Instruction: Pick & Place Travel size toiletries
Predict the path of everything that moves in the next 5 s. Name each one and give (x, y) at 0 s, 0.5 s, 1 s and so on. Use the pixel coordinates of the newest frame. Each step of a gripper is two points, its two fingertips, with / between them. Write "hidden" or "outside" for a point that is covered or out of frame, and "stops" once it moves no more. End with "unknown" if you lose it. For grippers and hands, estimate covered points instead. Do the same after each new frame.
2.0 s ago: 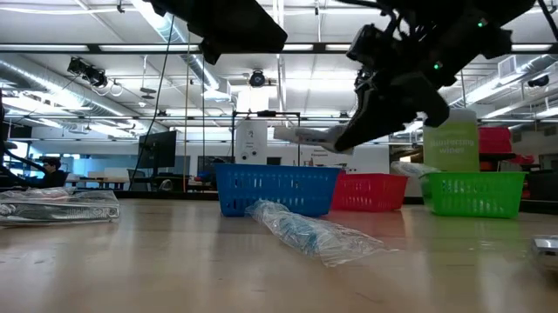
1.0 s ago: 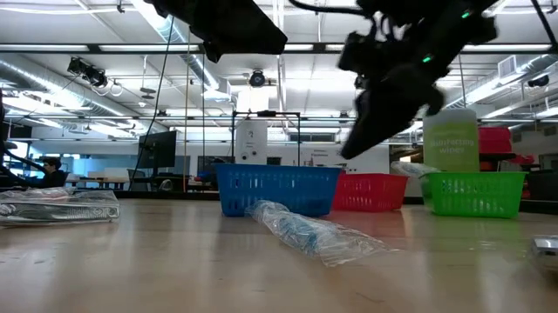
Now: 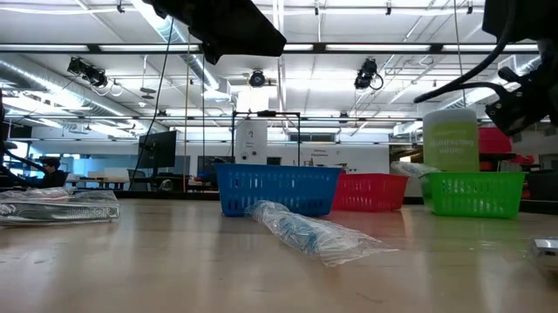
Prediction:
wrapped toothpaste tube: hidden hidden hidden hidden (484, 136) (363, 19) (344, 15) (341, 32) (338, 26) (337, 31) (337, 38)
robot's left gripper: (283, 51)/(285, 45) (283, 51)/(285, 45) (283, 51)/(285, 45) (284, 49)/(286, 44) (285, 48)/(287, 41) (292, 45)/(294, 37) (298, 45)/(306, 34) (325, 49)/(340, 42) (330, 51)/(345, 43) (331, 51)/(341, 46) (333, 53)/(338, 51)
robot's right gripper: outside outside outside outside (440, 129)/(438, 140) outside (339, 6)/(341, 12) (336, 23)/(339, 29) (333, 12)/(335, 20) (333, 23)/(335, 30) (333, 25)/(335, 33)

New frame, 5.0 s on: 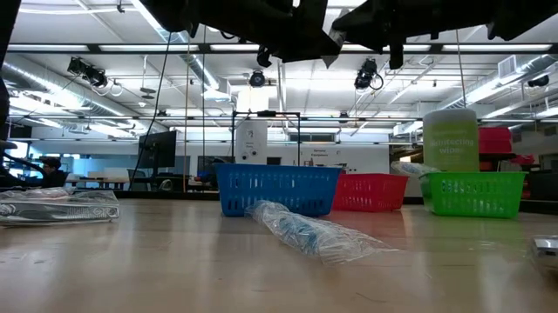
wrapped toothpaste tube: (337, 38) (331, 60) (304, 114) (290, 160) hidden hidden hidden hidden hidden hidden hidden
robot's left gripper: (333, 53)/(338, 51) (329, 73)/(331, 73) (295, 129)/(296, 128) (270, 180)/(270, 180) (258, 185)/(262, 187) (222, 148)/(222, 146) (158, 96)/(146, 90) (169, 40)/(158, 34) (180, 45)/(169, 41) (185, 42)/(173, 36) (168, 106)/(163, 98)
robot's right gripper: (333, 25)/(335, 33) (332, 24)/(336, 36) (336, 24)/(340, 37) (336, 27)/(340, 39) (336, 27)/(340, 39) (335, 31)/(338, 43) (332, 40)/(334, 61) (322, 54)/(323, 79) (321, 53)/(322, 76) (321, 50)/(321, 73) outside/(334, 32)

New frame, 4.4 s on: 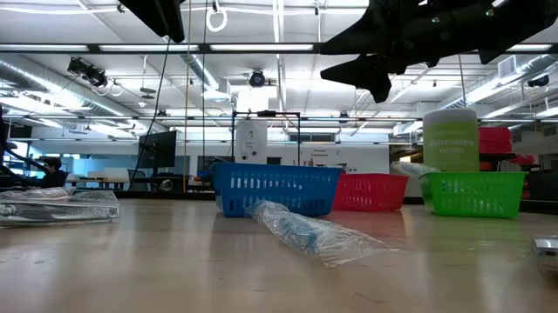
wrapped metal nail clipper: (58, 210) (58, 210) (58, 210) (58, 210) (58, 210) (58, 210) (54, 210) (149, 142) (236, 86) (263, 75) (276, 68)
robot's left gripper: (181, 41)/(168, 36) (179, 92)/(171, 85) (129, 127)/(126, 115) (90, 182)/(90, 170) (96, 178)/(98, 164) (80, 218)/(77, 207) (73, 224)/(68, 222) (135, 188)/(134, 187) (263, 73)/(264, 71) (278, 78)/(279, 76) (288, 67)/(288, 65)
robot's right gripper: (320, 51)/(321, 75) (347, 9)/(330, 41) (354, 8)/(337, 37) (357, 24)/(339, 48) (360, 34)/(341, 53) (362, 41)/(344, 59) (362, 42)/(345, 62) (362, 42)/(345, 62) (342, 62)/(334, 77) (303, 50)/(300, 69) (298, 42)/(295, 61)

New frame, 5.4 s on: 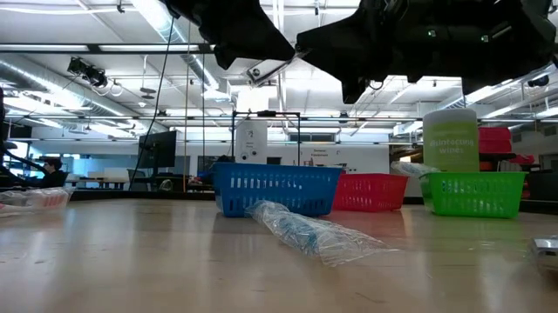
wrapped metal nail clipper: (278, 64) (278, 65) (279, 71) (327, 113) hidden hidden hidden hidden hidden hidden hidden
robot's left gripper: (293, 60)/(294, 58) (293, 60)/(294, 58) (291, 65)/(294, 60) (283, 70)/(290, 65) (283, 71)/(291, 64) (283, 71)/(291, 64) (283, 72)/(290, 65) (271, 90)/(276, 82) (146, 138)/(147, 127) (46, 156)/(60, 155) outside/(11, 201)
robot's right gripper: (299, 40)/(296, 50) (297, 47)/(296, 50) (296, 59)/(296, 61) (331, 98)/(333, 98) (349, 144)/(351, 144) (346, 163)/(348, 163) (344, 172)/(349, 172) (339, 167)/(347, 169) (334, 112)/(341, 115) (320, 99)/(328, 105) (314, 88)/(323, 96)

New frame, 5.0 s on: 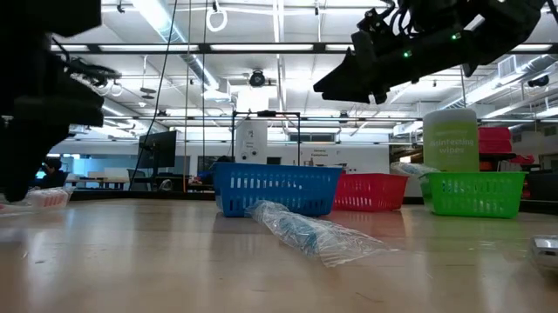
wrapped red toothbrush: (24, 201) (31, 204) (127, 133) (223, 62) (265, 34) (269, 36) (278, 43) (323, 50) (418, 96) (450, 139) (439, 160)
robot's left gripper: outside/(11, 201) (13, 221)/(26, 222) (142, 138)/(144, 137) (253, 35)/(255, 33) (286, 22)/(288, 20) (288, 19)/(290, 16) (287, 20)/(291, 17) (280, 35)/(287, 28) stops
robot's right gripper: (314, 88)/(323, 96) (313, 85)/(317, 93) (317, 80)/(317, 95) (307, 37)/(302, 60) (289, 18)/(287, 47) (256, 23)/(261, 43) (258, 39)/(259, 41) (289, 61)/(290, 63) (405, 103)/(406, 104) (443, 150)/(445, 150) (435, 156)/(442, 157)

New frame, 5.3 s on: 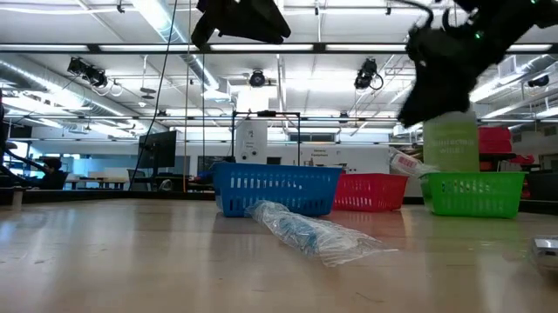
wrapped metal nail clipper: (549, 252) (549, 252) (549, 252) (549, 252) (549, 252) (504, 247) (441, 184) (379, 120) hidden hidden hidden
robot's right gripper: (401, 121)/(407, 128) (387, 50)/(373, 72) (380, 86)/(360, 101) (431, 29)/(388, 59) (556, 175)/(473, 187) outside/(479, 257) (479, 183)/(463, 182) (369, 96)/(370, 95) (353, 149)/(356, 149) (356, 168)/(359, 168) (339, 156)/(345, 157)

